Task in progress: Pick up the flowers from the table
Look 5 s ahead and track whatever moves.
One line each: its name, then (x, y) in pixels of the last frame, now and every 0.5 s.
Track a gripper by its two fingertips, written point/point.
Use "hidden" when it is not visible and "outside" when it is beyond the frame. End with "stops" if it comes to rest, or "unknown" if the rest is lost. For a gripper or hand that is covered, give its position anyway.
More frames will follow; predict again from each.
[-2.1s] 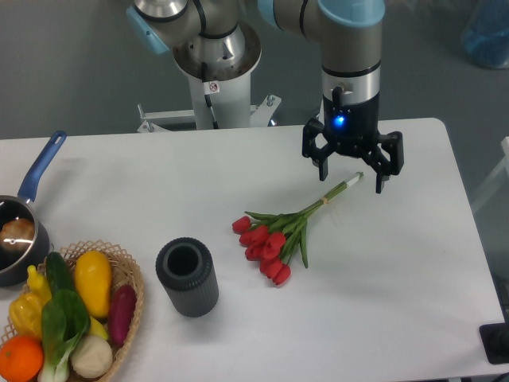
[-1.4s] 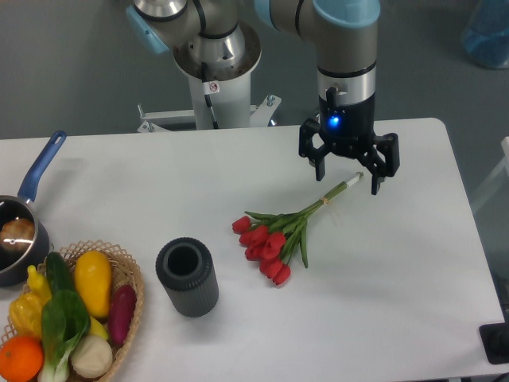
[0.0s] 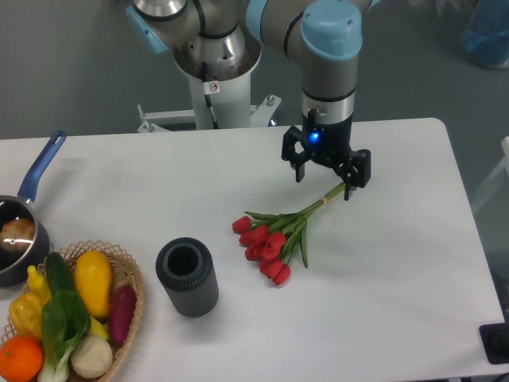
gripper: (347, 196)/(303, 179) (325, 202)/(287, 181) (318, 205)/(283, 183) (319, 211)/(284, 188) (321, 216)/(286, 193) (321, 221)/(286, 198) (322, 223)/(288, 200) (325, 222)/(291, 200) (323, 222)/(289, 199) (320, 222)/(286, 199) (312, 229)/(279, 205)

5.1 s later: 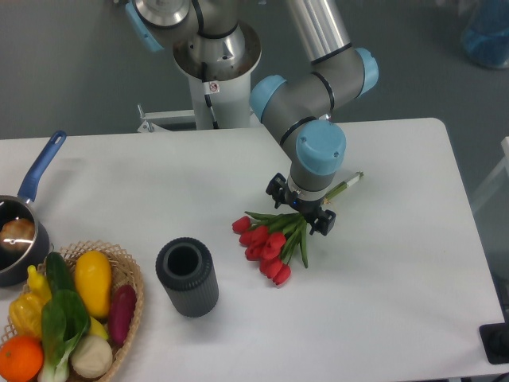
bunch of red tulips: (286, 229) (286, 229) (286, 229) (285, 229) (288, 232) (294, 236) (301, 240) (311, 245) (326, 237) (340, 229) (355, 221)
gripper: (312, 229)/(279, 205) (310, 231)/(278, 207) (307, 232)/(276, 208) (301, 229)/(282, 214) (299, 227)/(288, 219) (310, 230)/(298, 221) (316, 233)/(303, 225) (330, 234)/(315, 226) (346, 233)/(329, 225) (362, 223)/(344, 216) (375, 215)/(356, 208)

